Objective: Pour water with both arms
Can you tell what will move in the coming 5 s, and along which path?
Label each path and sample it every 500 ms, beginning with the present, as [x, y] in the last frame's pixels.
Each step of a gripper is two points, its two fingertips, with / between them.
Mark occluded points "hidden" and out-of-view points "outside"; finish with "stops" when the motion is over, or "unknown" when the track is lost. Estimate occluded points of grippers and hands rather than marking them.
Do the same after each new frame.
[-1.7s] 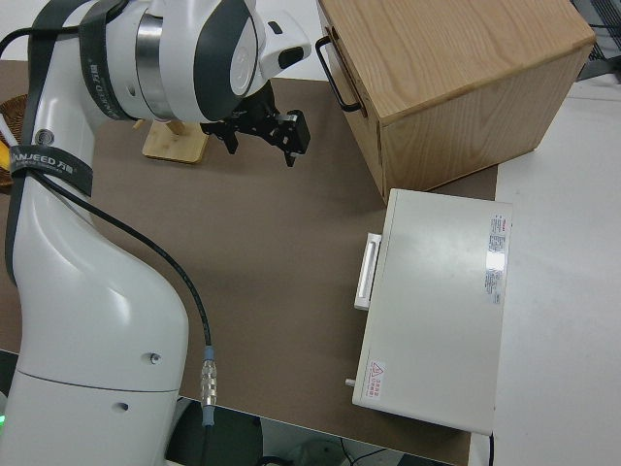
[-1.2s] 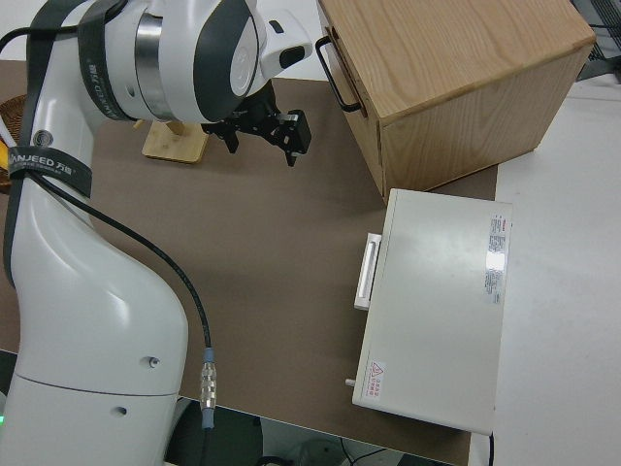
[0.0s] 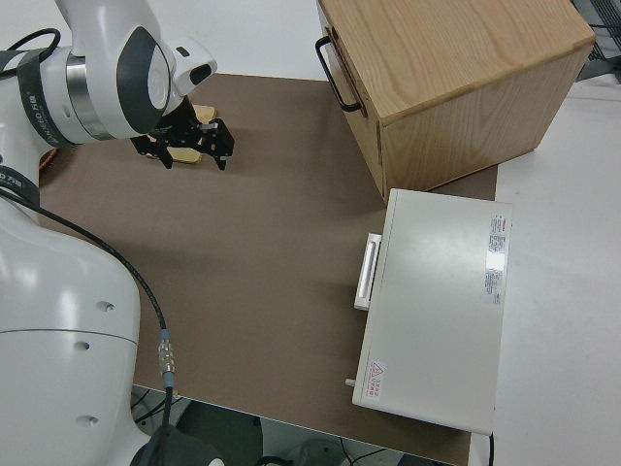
black robot gripper: [169, 168]/[222, 170] [162, 155]/[211, 158] [154, 142]/[200, 145] [148, 129]/[190, 133] [151, 117]/[191, 121] [154, 104]/[191, 108] [158, 93]/[191, 97] [165, 94]/[189, 97] [172, 94]/[187, 96] [179, 94]/[187, 96] [187, 95]/[195, 97]

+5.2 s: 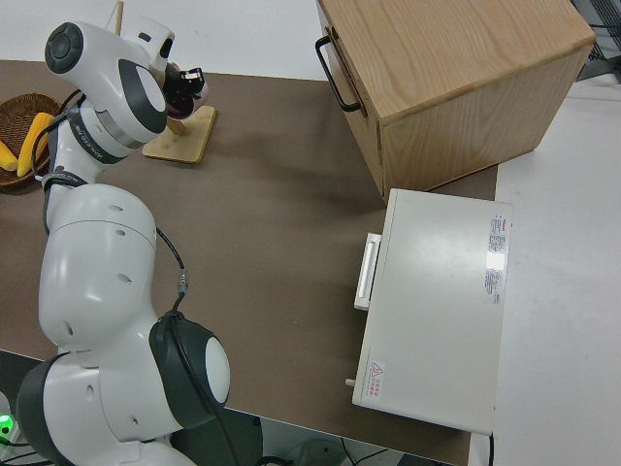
pink mug: [186, 97] [209, 94] [215, 111] [190, 153] [149, 180] [98, 192] [74, 199] [74, 202] stops
black robot gripper: [190, 95]/[198, 97] [214, 91]/[222, 93] [221, 109]/[229, 111] [198, 150]/[205, 153] [156, 181]/[164, 184] [103, 199]/[110, 202] [78, 209]/[84, 213] [76, 212]/[82, 216] [74, 215]/[80, 220] [87, 200]/[103, 206] [112, 173]/[142, 181]

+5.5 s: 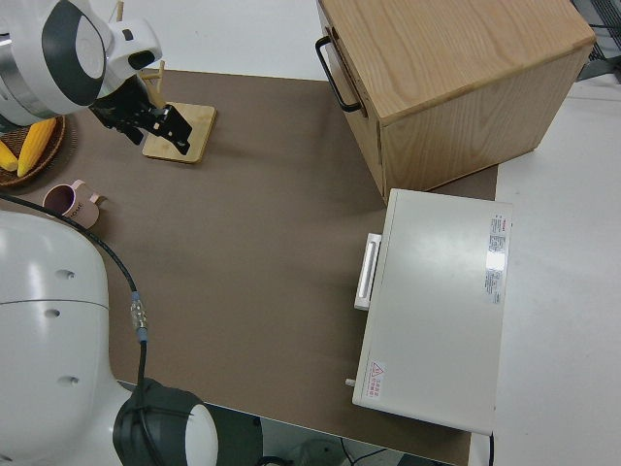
black robot gripper: [138, 144]/[184, 153] [194, 147]/[246, 158] [241, 150]/[298, 161] [232, 149]/[289, 160] stops

